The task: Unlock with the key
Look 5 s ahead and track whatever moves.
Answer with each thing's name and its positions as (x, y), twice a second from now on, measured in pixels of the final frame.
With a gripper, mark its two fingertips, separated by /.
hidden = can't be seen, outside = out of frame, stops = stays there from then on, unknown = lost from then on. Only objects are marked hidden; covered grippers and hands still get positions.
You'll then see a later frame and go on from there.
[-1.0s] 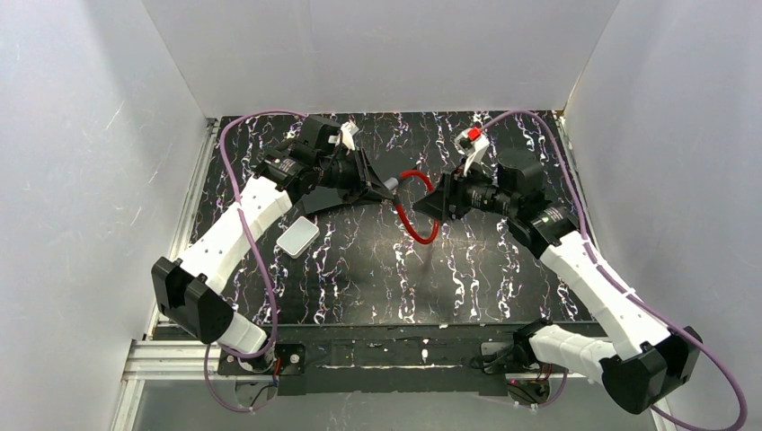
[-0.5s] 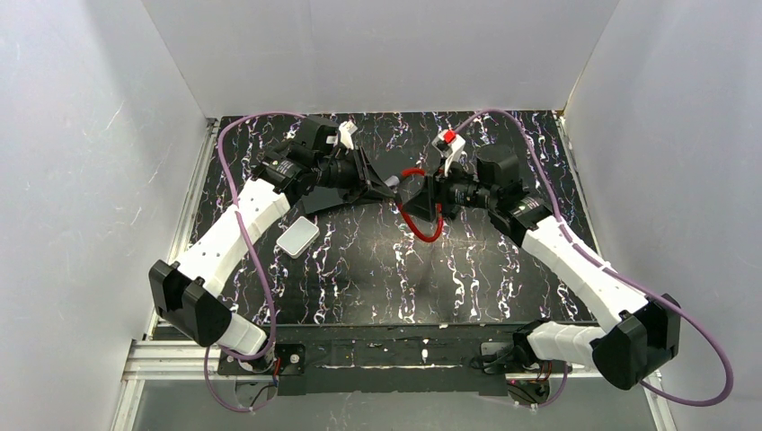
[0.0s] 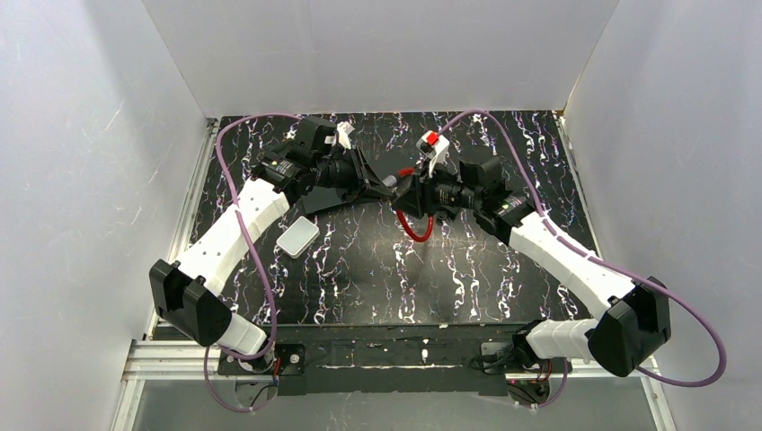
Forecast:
red cable lock: (412, 202) (414, 201) (412, 206) (405, 207) (396, 202) (392, 220) (389, 238) (392, 240) (404, 237) stops
robot's left gripper: (386, 196)/(389, 195) (388, 194)/(391, 193) (384, 198)/(387, 196) (377, 190)/(380, 188) (345, 207)/(348, 205) (322, 249)/(325, 247) (330, 267)/(333, 265) (335, 266)/(338, 263) (328, 264)/(343, 255) (295, 249)/(325, 236) (244, 236)/(280, 225)
robot's right gripper: (391, 205)/(398, 198) (394, 200)/(397, 197) (389, 207)/(393, 204) (388, 228)/(391, 225) (413, 236)/(416, 231) (427, 257)/(430, 253) (419, 262)/(422, 258) (413, 263)/(417, 260) (408, 271)/(417, 265) (396, 258)/(413, 248) (397, 209)/(429, 197)

